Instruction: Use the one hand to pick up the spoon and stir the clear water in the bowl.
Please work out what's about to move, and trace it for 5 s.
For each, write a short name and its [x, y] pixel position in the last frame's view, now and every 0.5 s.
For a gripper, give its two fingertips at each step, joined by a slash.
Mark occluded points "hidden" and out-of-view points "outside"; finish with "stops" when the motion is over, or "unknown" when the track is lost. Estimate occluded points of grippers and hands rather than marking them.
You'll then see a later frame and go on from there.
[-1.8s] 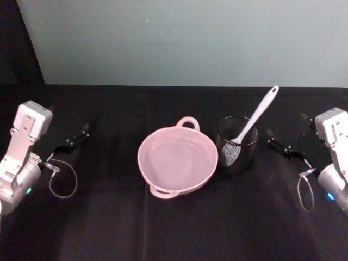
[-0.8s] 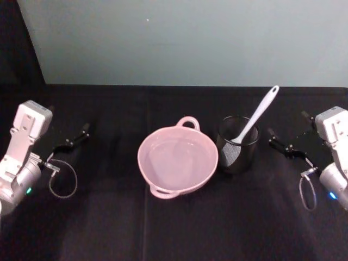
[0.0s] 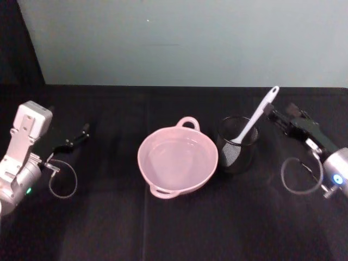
white silicone spatula: [249, 127] [249, 127] [249, 127] [247, 115] [246, 103] [245, 91] [239, 89] [232, 87] [202, 89] [177, 121] [166, 132]
robot's right gripper: [266, 107]/[288, 107] [258, 91]/[274, 98] [261, 89]/[270, 95] [266, 92]/[268, 93] [261, 74]/[264, 74] [247, 51]/[251, 49] [248, 46]/[251, 44] [247, 47]/[251, 45] [202, 48]/[205, 46] [167, 85]/[170, 82] [161, 104]/[163, 102]

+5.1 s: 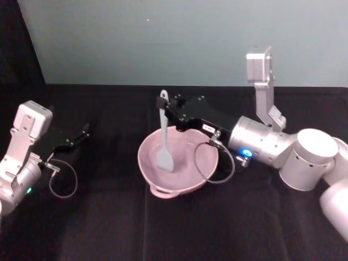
white silicone spatula: [164, 133] [180, 127] [192, 126] [174, 136] [161, 127] [176, 115] [191, 121] [172, 131] [158, 122] [182, 114] [190, 129]
robot's right gripper: [157, 102]/[160, 99] [169, 86]/[172, 84] [188, 93]/[191, 91] [169, 106]/[172, 103] [151, 97]/[154, 94] [170, 80]/[173, 78] [193, 86]/[196, 84] [170, 101]/[173, 98] [152, 89]/[155, 86] [180, 80]/[183, 78] [186, 96]/[189, 94]

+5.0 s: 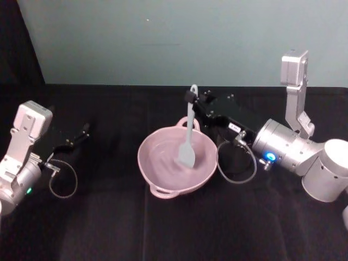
white silicone spatula: [190, 129] [171, 128] [165, 128] [178, 131] [186, 132] [174, 124] [169, 120] [185, 126] [185, 134] [158, 138] [160, 119]
robot's right gripper: [186, 96]/[189, 94] [160, 102]/[163, 99] [161, 87]/[164, 85] [188, 87]/[192, 85] [181, 102]/[184, 100] [155, 99]/[158, 96] [165, 84]/[168, 82] [193, 86]/[196, 84] [187, 103]/[190, 100] [151, 107]/[154, 104] [154, 86]/[157, 84]

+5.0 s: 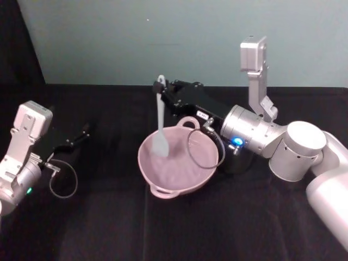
white silicone spatula: [160, 119] [187, 113] [196, 127] [172, 134] [160, 123] [179, 118] [180, 118] [204, 85] [237, 84] [244, 98] [245, 112]
robot's right gripper: [154, 86]/[157, 84] [185, 79]/[188, 77] [195, 94]/[198, 92] [167, 105]/[171, 103] [154, 91]/[157, 89] [174, 83]/[178, 81] [173, 89]/[176, 86] [199, 48]/[203, 45] [244, 45]/[248, 42] [250, 69]/[254, 68] [259, 80]/[262, 80]

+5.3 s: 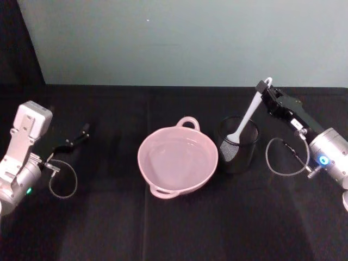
white silicone spatula: [245, 121] [247, 124] [247, 125] [251, 127] stops
robot's right gripper: [259, 85]/[262, 85] [262, 89]/[265, 89] [265, 91]/[267, 91] [265, 92]/[273, 94] [261, 95]/[277, 99] [270, 111]/[289, 114] [287, 139]/[318, 133] [273, 123]/[305, 109] [267, 123]/[298, 109] stops

